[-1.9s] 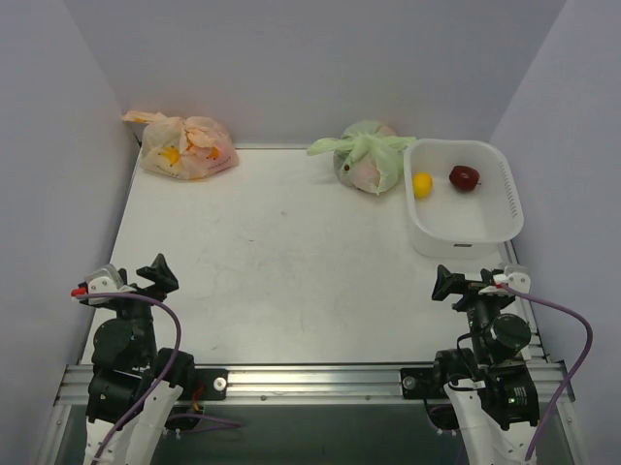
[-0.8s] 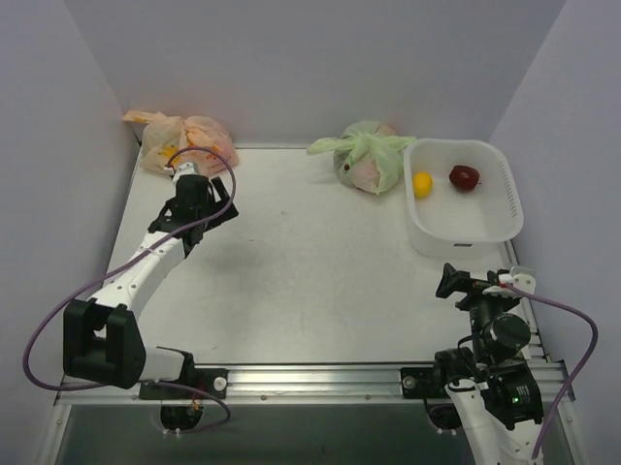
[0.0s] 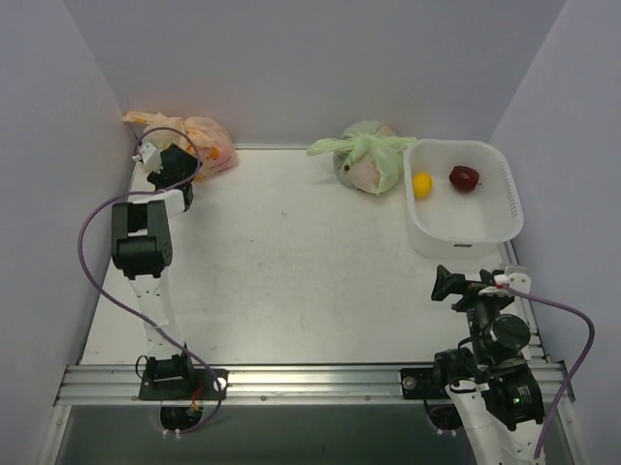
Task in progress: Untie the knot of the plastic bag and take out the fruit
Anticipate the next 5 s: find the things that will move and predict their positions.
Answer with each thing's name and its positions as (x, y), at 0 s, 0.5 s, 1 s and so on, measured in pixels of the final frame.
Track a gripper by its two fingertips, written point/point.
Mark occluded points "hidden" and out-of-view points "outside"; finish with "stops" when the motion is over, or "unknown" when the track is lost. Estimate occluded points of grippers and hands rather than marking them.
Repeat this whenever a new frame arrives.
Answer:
orange plastic bag with banana print: (185, 146) (187, 148) (210, 181) (278, 242) (293, 265) (294, 268) (294, 269) (293, 267) (294, 257) stops
robot's left gripper: (177, 179)/(191, 159) (192, 171)/(192, 171) (217, 207)/(217, 207) (272, 273)/(272, 273) (244, 289)/(265, 280) (247, 253)/(278, 255) (266, 252)/(290, 257) (270, 249)/(270, 249) (222, 227)/(222, 227) (234, 228)/(234, 228) (227, 224)/(227, 224)
robot's right gripper: (440, 266)/(479, 269) (435, 267)/(474, 268) (433, 268)/(471, 268) (435, 267)/(474, 267) (394, 261)/(426, 258) (330, 267)/(358, 258) (298, 256)/(320, 249) (306, 261)/(306, 261) (356, 246)/(360, 246) (315, 230)/(344, 220) (314, 222)/(332, 217)

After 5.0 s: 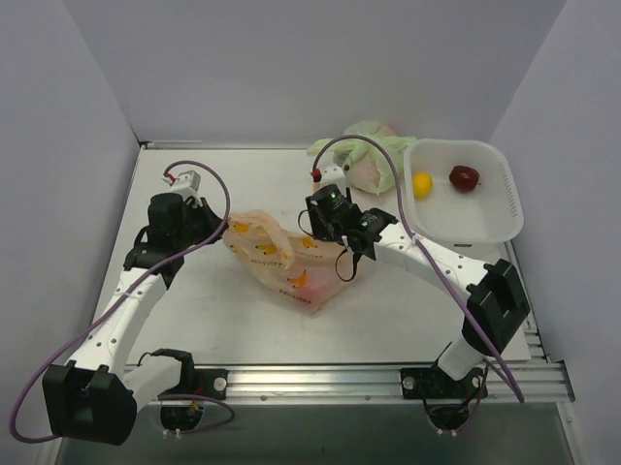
orange plastic bag with banana print: (294, 259) (294, 247) (296, 252) (301, 256) (307, 260) (315, 260) (301, 253) (299, 256) (298, 260) (299, 260) (303, 259)
robot's left gripper: (226, 224)/(226, 224) (218, 225)/(218, 225) (197, 230)/(228, 226) (264, 238)/(297, 246) (279, 251)/(313, 257) (268, 250)/(269, 250) (257, 211)/(257, 211) (251, 211)/(252, 212) (253, 221)/(253, 222) (254, 221)/(254, 221) (219, 210)/(252, 213)
robot's right gripper: (318, 223)/(333, 219) (344, 197)/(344, 197) (310, 200)/(310, 200) (334, 237)/(334, 237) (354, 253)/(354, 253) (368, 254)/(368, 254) (357, 254)/(359, 253) (350, 232)/(377, 214) (307, 259)/(323, 239) (299, 252)/(302, 247) (313, 214)/(313, 214)

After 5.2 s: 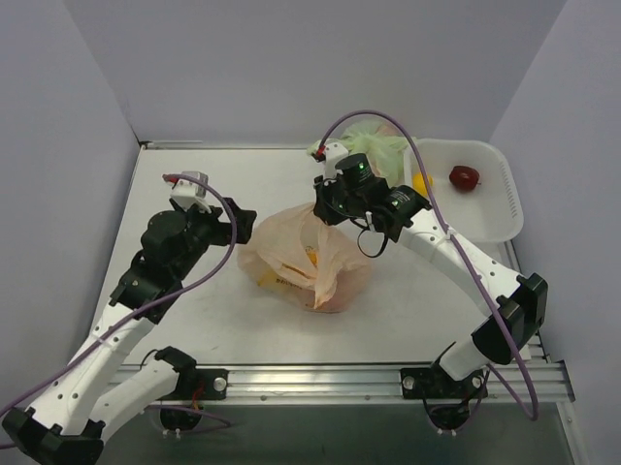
orange plastic bag with banana print: (305, 259) (312, 262) (313, 257) (297, 241) (293, 234) (292, 240) (287, 254) (292, 256) (294, 256) (296, 253) (295, 250)
bunch of green grapes: hidden hidden hidden (300, 222) (287, 218) (288, 219) hidden (292, 242) (293, 242) (296, 239) (298, 239)
robot's left gripper: (221, 210)/(255, 212) (270, 230)/(306, 238) (229, 216)/(265, 217) (220, 198)/(220, 198) (230, 198)/(230, 198) (229, 199)/(229, 199) (216, 210)/(216, 210) (205, 209)/(234, 207) (205, 221)/(241, 221) (269, 247)/(300, 264) (283, 240)/(310, 250)
robot's right gripper: (315, 211)/(315, 211) (313, 214)/(313, 214) (329, 215)/(329, 215) (335, 204)/(335, 204) (307, 191)/(328, 182) (297, 220)/(307, 214) (333, 299)/(338, 296) (316, 272)/(340, 255) (290, 248)/(314, 227) (296, 220)/(296, 220) (297, 225)/(297, 225)

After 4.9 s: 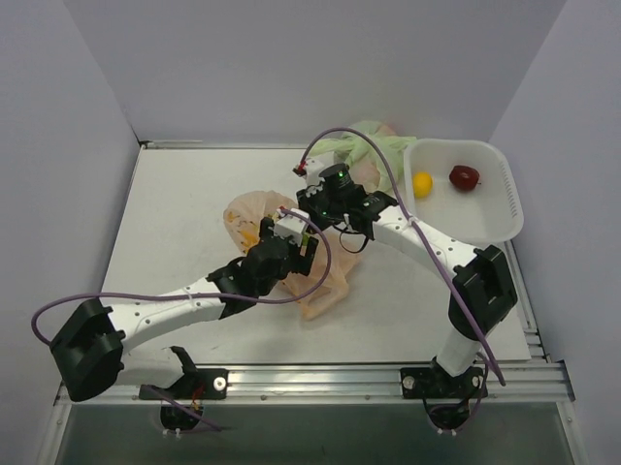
orange plastic bag with banana print: (294, 252) (300, 244) (299, 249) (299, 233) (296, 242) (291, 246) (296, 248) (297, 248) (301, 244) (304, 243) (306, 244)
robot's left gripper: (283, 235)/(313, 248) (279, 270)/(301, 272) (271, 304)/(294, 306) (277, 271)/(308, 274) (268, 269)/(301, 271) (251, 224)/(288, 226) (226, 210)/(262, 219) (209, 200)/(243, 204) (243, 207)/(257, 209) (251, 213)/(252, 213) (250, 212)/(251, 212)
robot's right gripper: (297, 225)/(297, 225) (311, 192)/(311, 192) (313, 188)/(328, 188) (313, 202)/(339, 199) (313, 251)/(329, 250) (332, 267)/(335, 267) (339, 265)/(340, 265) (355, 277)/(356, 277) (331, 250)/(352, 242) (292, 252)/(312, 238) (294, 259)/(301, 254)

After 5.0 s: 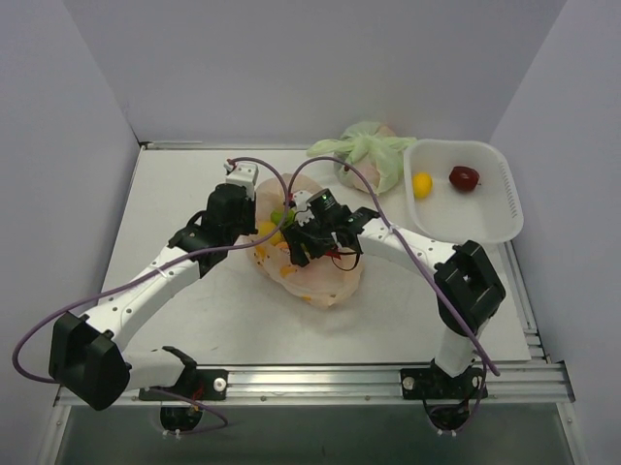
orange plastic bag with banana print: (307, 243) (300, 254) (301, 261) (301, 260) (300, 260) stops
bright red apple: hidden (302, 272) (301, 278) (306, 281) (306, 280) (308, 268) (378, 195) (445, 183) (445, 194) stops
bunch of green grapes: (296, 232) (298, 233) (299, 239) (299, 240) stops
yellow pear-like fruit: (269, 232) (270, 240) (272, 246) (272, 246) (272, 247) (271, 246) stops
robot's left gripper: (250, 212)/(251, 212) (252, 229)/(253, 229) (249, 240)/(250, 240) (249, 240)/(249, 240) (244, 238)/(244, 238) (244, 238)/(244, 238) stops
robot's right gripper: (292, 261)/(306, 250) (297, 283)/(297, 283) (296, 311)/(302, 304) (289, 274)/(310, 258) (287, 282)/(313, 268) (289, 273)/(308, 262) (361, 188)/(385, 183) (439, 172)/(467, 182) (405, 173)/(440, 181) (296, 232)/(324, 218) (275, 257)/(301, 245)

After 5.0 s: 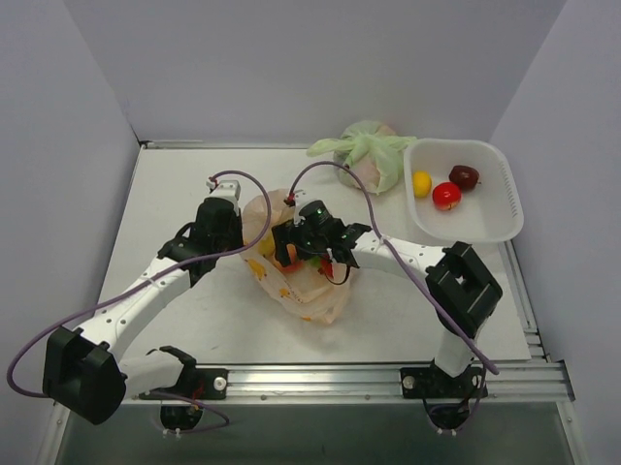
orange peach: (287, 259) (288, 260) (316, 215) (440, 188) hidden hidden (441, 226) (444, 223) stops
red strawberry: (327, 265) (328, 266) (328, 264) (328, 264) (328, 264) (328, 265) (327, 267) (329, 269) (326, 275) (315, 273) (308, 253)
robot's right gripper: (275, 257)/(301, 245) (275, 258)/(292, 250) (309, 219)/(329, 209) (439, 176)/(461, 183) (423, 188)/(454, 200) (312, 232)/(335, 217) (296, 274)/(313, 254) (314, 274)/(334, 251) (320, 281)/(340, 262) (296, 279)/(315, 264) (283, 251)/(302, 234)

